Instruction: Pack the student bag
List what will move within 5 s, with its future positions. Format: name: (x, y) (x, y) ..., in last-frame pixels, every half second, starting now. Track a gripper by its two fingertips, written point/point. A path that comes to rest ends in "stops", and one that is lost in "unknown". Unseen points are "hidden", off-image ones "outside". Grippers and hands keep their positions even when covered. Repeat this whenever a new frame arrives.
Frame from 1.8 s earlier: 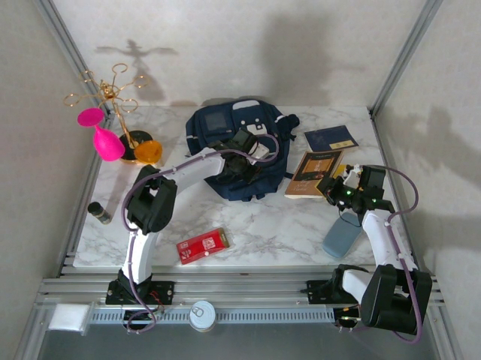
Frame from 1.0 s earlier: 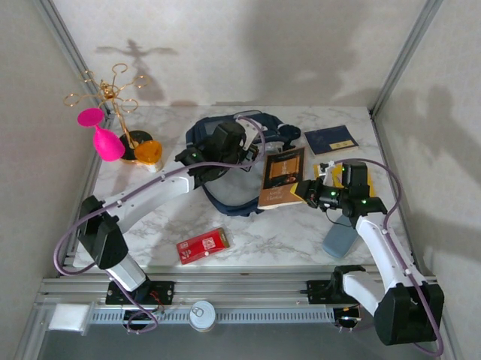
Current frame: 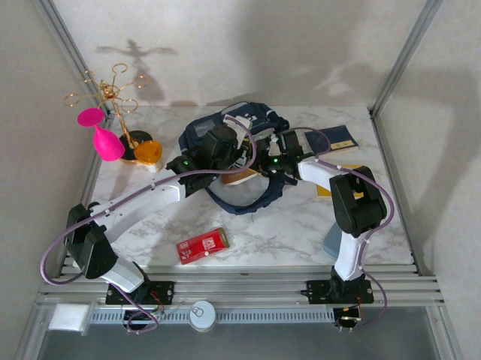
navy blue backpack: (235, 156) (234, 165) stops
orange and black book: (240, 160) (252, 172) (242, 169) (239, 167) (236, 164) (234, 155) hidden hidden hidden hidden hidden
robot's left gripper: (245, 140)/(245, 140) (242, 138)/(242, 138) (243, 137)/(243, 137) (242, 135)/(242, 135) (242, 135)/(242, 135) (243, 135)/(243, 135) (243, 141)/(243, 141) (261, 180)/(271, 183) (276, 194)/(289, 197) (282, 192)/(295, 195) (282, 192)/(295, 195)
robot's right gripper: (248, 167)/(251, 169) (257, 179)/(259, 181) (249, 177)/(251, 178) (245, 165)/(254, 169) (243, 184)/(247, 185) (244, 177)/(244, 177) (256, 175)/(262, 176) (323, 171)/(338, 184) (324, 186)/(333, 203) (327, 186)/(333, 201) (333, 176)/(337, 186)

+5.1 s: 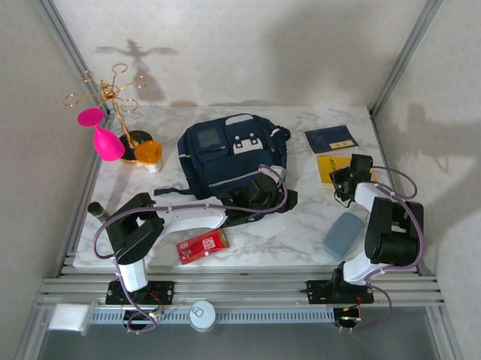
yellow book: (346, 172) (343, 167) (325, 175) (327, 179) (327, 180) (325, 177) (312, 172) (292, 168) (272, 164) (259, 173) (256, 181)
robot's left gripper: (282, 192)/(295, 195) (282, 193)/(295, 196) (279, 191)/(293, 194) (278, 189)/(292, 191) (283, 188)/(297, 190) (283, 188)/(298, 190) (283, 188)/(298, 190) (271, 175)/(286, 176) (226, 159)/(243, 156) (220, 177)/(235, 171) (234, 191)/(243, 188)
robot's right gripper: (334, 177)/(337, 186) (337, 178)/(337, 178) (327, 184)/(328, 184) (334, 182)/(342, 190) (334, 185)/(341, 195) (335, 184)/(338, 189) (336, 178)/(336, 179) (339, 164)/(340, 165) (306, 146)/(306, 146) (271, 174)/(275, 177) (265, 184)/(276, 191)

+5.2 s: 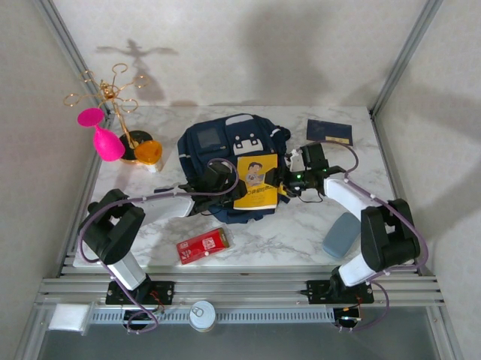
yellow book: (256, 182) (257, 181) (281, 166) (316, 165) (317, 168) (316, 170) (295, 174) (272, 174) (251, 172) (243, 172) (239, 165)
robot's left gripper: (237, 191)/(245, 189) (239, 191)/(246, 189) (240, 187)/(251, 187) (257, 192)/(270, 200) (255, 191)/(263, 197) (254, 186)/(254, 186) (255, 153)/(255, 153) (252, 143)/(252, 143) (252, 139)/(252, 139) (253, 139)/(253, 139) (256, 141)/(256, 141)
robot's right gripper: (263, 183)/(273, 189) (265, 184)/(270, 189) (288, 175)/(289, 176) (324, 174)/(325, 175) (324, 177)/(325, 178) (324, 178)/(325, 179) (309, 180)/(310, 182) (258, 185)/(259, 186) (256, 171)/(265, 176) (259, 189)/(262, 190) (257, 192)/(257, 192)

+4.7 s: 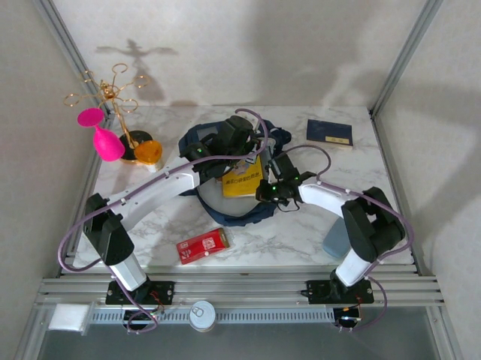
yellow book: (243, 172) (237, 160) (236, 157) hidden hidden hidden hidden hidden hidden hidden hidden
dark blue book with yellow label: (329, 133) (329, 133) (329, 133) (329, 133) (329, 133) (330, 133) (339, 143) (339, 143) (340, 145) (343, 148) (337, 166)
robot's left gripper: (254, 140)/(254, 140) (256, 141)/(256, 141) (257, 142)/(257, 142) (267, 165)/(277, 169) (248, 155)/(263, 157) (241, 154)/(256, 154) (244, 158)/(257, 158) (242, 163)/(255, 163) (242, 163)/(256, 163) (241, 164)/(256, 164) (245, 167)/(260, 166)
robot's right gripper: (257, 197)/(258, 197) (252, 179)/(252, 179) (261, 178)/(266, 179) (311, 159)/(320, 166) (306, 126)/(320, 131) (304, 135)/(318, 137) (320, 158)/(331, 160) (320, 136)/(336, 142) (317, 136)/(332, 143) (317, 149)/(332, 156) (313, 165)/(328, 173)

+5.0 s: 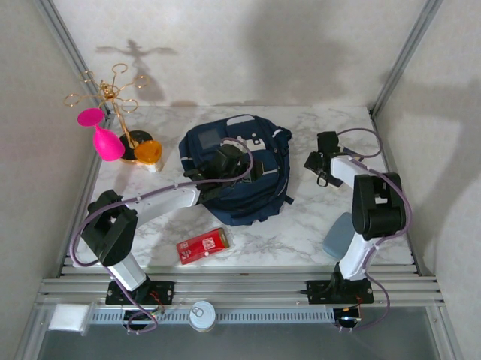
dark blue book with yellow label: (337, 166) (336, 165) (336, 165) (335, 165) (334, 163) (332, 160) (330, 158) (328, 156) (306, 151) (269, 177) (263, 182)
robot's left gripper: (245, 167)/(260, 166) (255, 169)/(269, 169) (263, 174)/(277, 174) (264, 175)/(279, 175) (263, 175)/(279, 175) (263, 174)/(279, 175) (263, 174)/(279, 175) (253, 170)/(269, 169) (231, 167)/(247, 163) (235, 177)/(249, 173) (245, 188)/(254, 186)
robot's right gripper: (313, 164)/(328, 173) (336, 152)/(351, 165) (350, 162)/(362, 178) (343, 167)/(351, 179) (343, 169)/(346, 174) (344, 168)/(345, 168) (343, 163)/(343, 163) (340, 146)/(340, 147) (316, 143)/(316, 143) (276, 177)/(279, 179) (270, 185)/(281, 194)

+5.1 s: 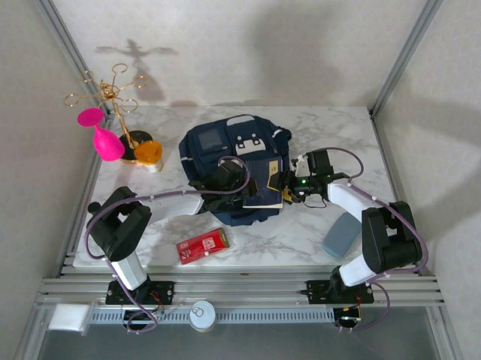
navy blue backpack: (236, 168) (236, 168) (238, 167) (251, 173) stops
dark blue book with yellow label: (263, 182) (264, 182) (274, 176) (316, 174) (331, 171) (334, 169) (329, 171) (307, 176) (269, 178) (256, 172) (256, 172)
robot's left gripper: (245, 188)/(254, 186) (247, 189)/(255, 187) (245, 187)/(257, 189) (250, 198)/(264, 208) (275, 204)/(287, 216) (278, 202)/(283, 207) (278, 192)/(279, 192) (272, 149)/(272, 149) (269, 144)/(269, 144) (264, 140)/(264, 140) (262, 143)/(262, 143)
robot's right gripper: (268, 186)/(278, 194) (272, 188)/(275, 190) (282, 182)/(283, 183) (321, 180)/(322, 181) (335, 177)/(336, 179) (338, 176)/(338, 177) (340, 175)/(341, 176) (316, 181)/(317, 182) (278, 186)/(279, 187) (263, 173)/(268, 177) (267, 194)/(271, 196)

